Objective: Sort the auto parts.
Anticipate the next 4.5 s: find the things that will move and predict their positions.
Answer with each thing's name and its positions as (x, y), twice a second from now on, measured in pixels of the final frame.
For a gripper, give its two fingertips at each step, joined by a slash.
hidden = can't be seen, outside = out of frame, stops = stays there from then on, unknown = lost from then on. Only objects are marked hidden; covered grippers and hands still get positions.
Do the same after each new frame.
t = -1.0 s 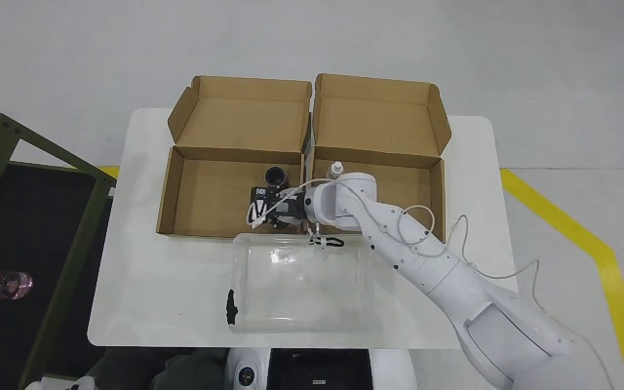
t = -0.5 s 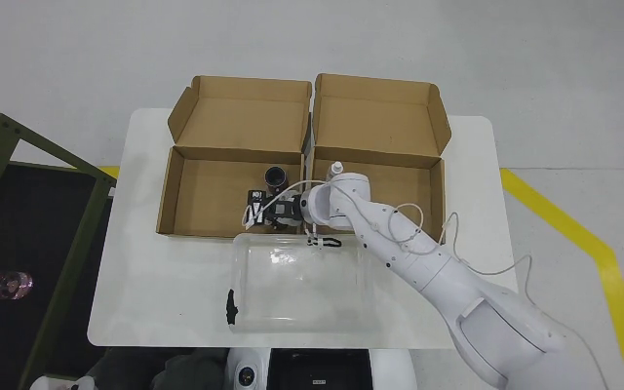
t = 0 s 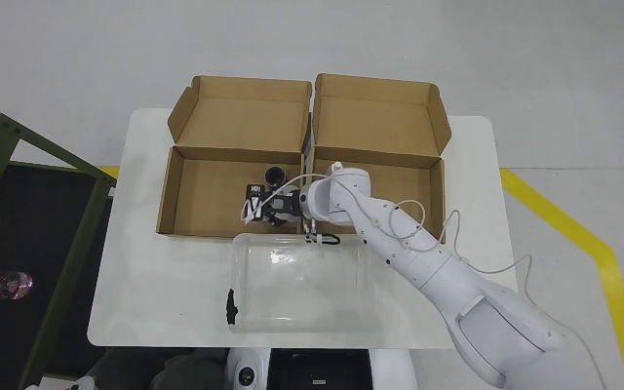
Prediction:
robot's right gripper: (255, 218)/(256, 196) (247, 208)/(250, 185) (262, 220)/(267, 191) (295, 224)/(307, 189) (347, 218)/(369, 185) (391, 223)/(427, 187) (416, 233)/(464, 197) (417, 244)/(474, 203) stops

